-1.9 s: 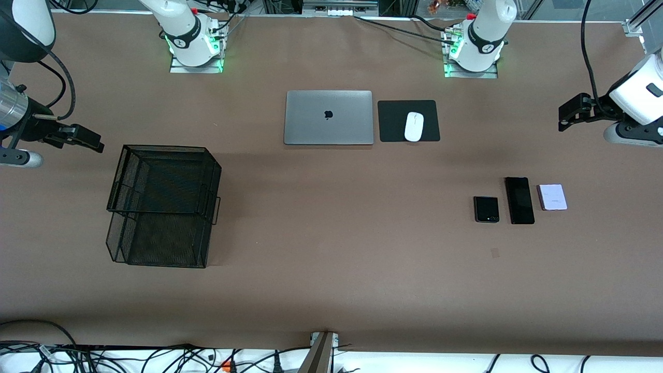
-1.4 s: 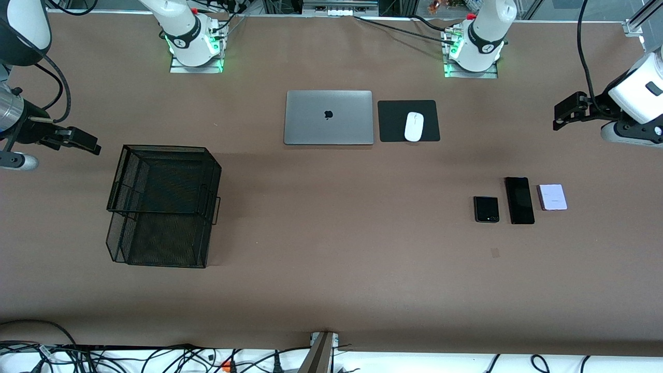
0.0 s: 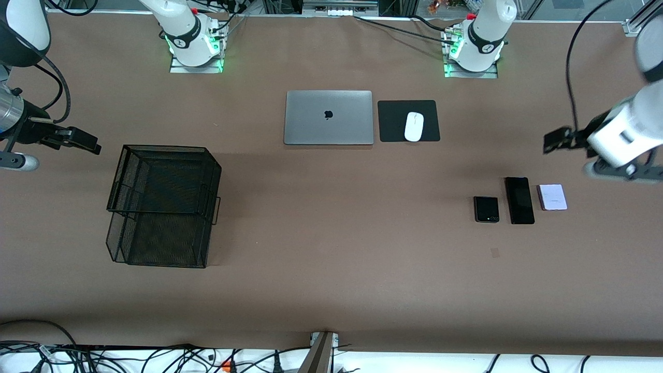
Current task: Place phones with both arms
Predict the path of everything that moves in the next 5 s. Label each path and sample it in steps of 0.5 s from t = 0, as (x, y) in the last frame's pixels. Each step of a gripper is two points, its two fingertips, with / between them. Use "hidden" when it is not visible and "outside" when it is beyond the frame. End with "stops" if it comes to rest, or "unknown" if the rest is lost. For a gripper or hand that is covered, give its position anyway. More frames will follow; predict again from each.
small black folded phone: (486, 209) (486, 209) (486, 209) (486, 209) (486, 209) (486, 209) (486, 209) (486, 209) (481, 211) (467, 216) hidden
robot's left gripper: (546, 149)/(585, 153) (513, 189)/(547, 192) (498, 201)/(528, 204) (480, 201)/(508, 203) (470, 203)/(497, 205) (470, 206)/(497, 207) (471, 209)/(497, 210) (473, 212)/(495, 214) (474, 215)/(496, 216) (442, 216)/(466, 215) (372, 201)/(396, 199)

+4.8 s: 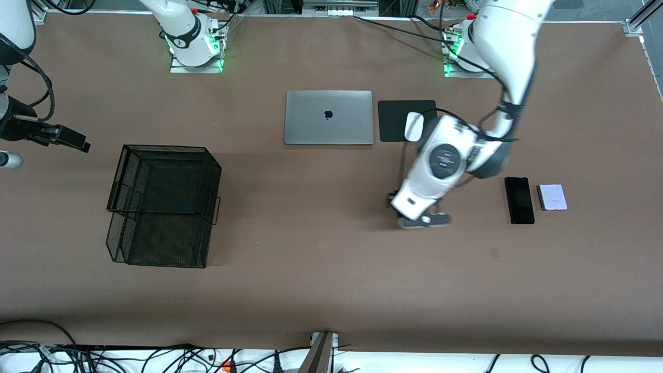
robot's left gripper: (395, 207)/(419, 205) (336, 195)/(359, 193) (305, 195)/(326, 194) (298, 199)/(323, 197) (312, 207)/(340, 202) (371, 193)/(401, 191) (444, 188)/(474, 190) (501, 195)/(532, 200) (515, 199)/(544, 199) (511, 201)/(538, 201) (507, 202)/(533, 202)
robot's right gripper: (51, 143)/(87, 149) (45, 141)/(81, 147) (44, 141)/(80, 147) (44, 141)/(79, 148) (52, 139)/(87, 145) (159, 148)/(194, 149) (267, 178)/(298, 178) (292, 191)/(320, 189) (296, 196)/(323, 193) stops

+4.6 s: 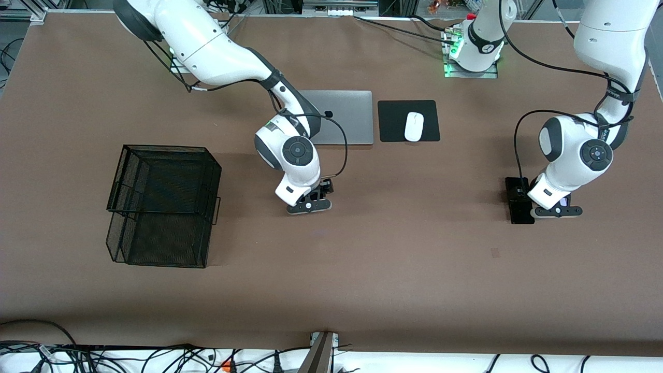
small black folded phone: (312, 195) hidden hidden hidden hidden (136, 173) stops
long black smartphone: (519, 200) (519, 200) (519, 200) (519, 201) (521, 206) (512, 210) (469, 213) (392, 201) (339, 194) (327, 200) (322, 198)
robot's left gripper: (511, 201)/(538, 201) (507, 202)/(532, 202) (504, 203)/(529, 203) (507, 204)/(528, 203) (508, 205)/(529, 205) (508, 214)/(530, 214) (459, 217)/(482, 213) (379, 202)/(402, 198) (325, 194)/(347, 190) (313, 203)/(335, 199) (310, 201)/(331, 197)
robot's right gripper: (296, 198)/(323, 195) (301, 199)/(322, 196) (272, 207)/(296, 206) (162, 190)/(191, 192) (114, 174)/(140, 174) (126, 175)/(151, 175) (127, 178)/(155, 179) (122, 180)/(151, 182) (101, 171)/(133, 173) (81, 161)/(115, 163) (80, 159)/(115, 161)

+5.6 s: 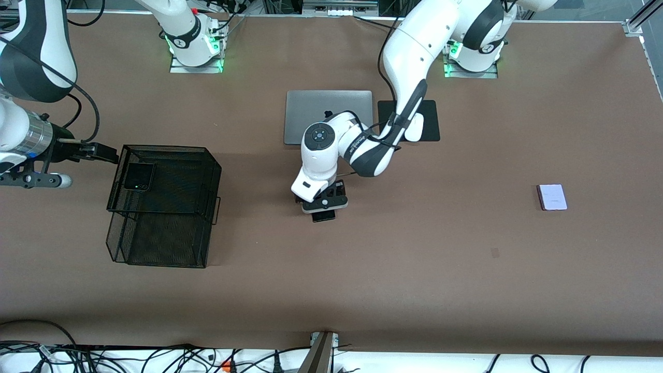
long black smartphone: (320, 197) (320, 197) (320, 197) (320, 197) (320, 197) (320, 197) (320, 197) (321, 198) (297, 195) (240, 186) (183, 178)
robot's left gripper: (306, 203)/(332, 199) (343, 219)/(371, 211) (401, 220)/(432, 213) (465, 214)/(497, 210) (525, 209)/(558, 208) (545, 207)/(577, 208) (549, 201)/(579, 202) (545, 199)/(573, 200) (541, 200)/(567, 201) stops
robot's right gripper: (81, 158)/(116, 160) (110, 160)/(145, 160) (227, 170)/(260, 164) (299, 194)/(328, 190) (306, 198)/(333, 194) (308, 196)/(334, 192) (309, 196)/(335, 192) (313, 197)/(334, 193) (292, 205)/(315, 203) (193, 199)/(223, 200) (147, 173)/(173, 176)

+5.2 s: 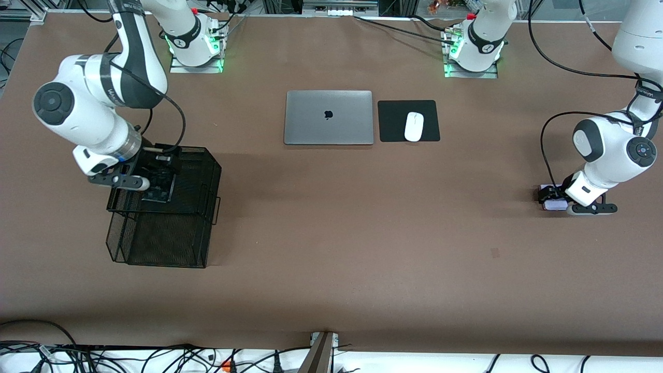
long black smartphone: (160, 174) (171, 167) (173, 169) (172, 173) stops
lavender folded phone: (553, 197) (550, 199) (509, 205) (443, 203) hidden hidden hidden hidden hidden hidden (320, 193)
robot's left gripper: (541, 201)/(563, 201) (538, 201)/(560, 201) (505, 214)/(528, 213) (431, 208)/(454, 202) (372, 203)/(395, 197) (321, 193)/(345, 191) (308, 195)/(331, 194) (305, 197)/(332, 196) (332, 215)/(361, 210) (417, 224)/(448, 211) (510, 200)/(549, 192)
robot's right gripper: (152, 168)/(177, 171) (164, 160)/(187, 163) (164, 165)/(187, 167) (163, 167)/(186, 170) (163, 170)/(186, 173) (159, 170)/(187, 175) (137, 164)/(168, 169) (101, 147)/(135, 154) (92, 150)/(126, 159) (154, 160)/(188, 167) (273, 186)/(304, 189)

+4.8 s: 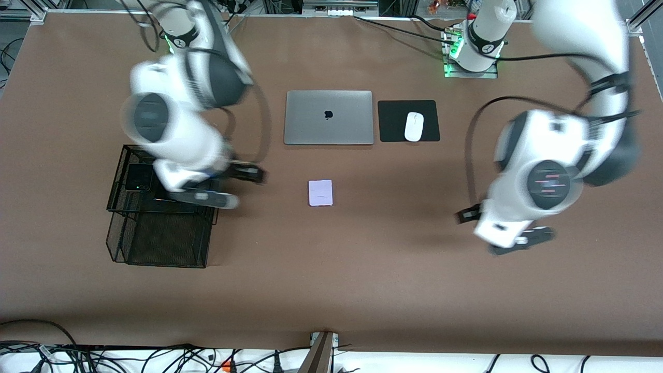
lavender folded phone: (320, 193) (320, 193) hidden hidden hidden hidden (237, 207) (176, 218) (148, 224) (160, 224) (165, 224)
robot's left gripper: (464, 216)/(499, 205) (548, 175)/(591, 170) (563, 123)/(608, 124) (554, 107)/(597, 108) stops
robot's right gripper: (222, 175)/(255, 181) (297, 191)/(326, 192) (310, 194)/(337, 194) (307, 196)/(334, 194) (307, 195)/(333, 193) (310, 198)/(333, 196) (247, 213)/(275, 215) (141, 223)/(173, 223) (134, 229)/(162, 230) (148, 225)/(172, 227) (152, 223)/(178, 225)

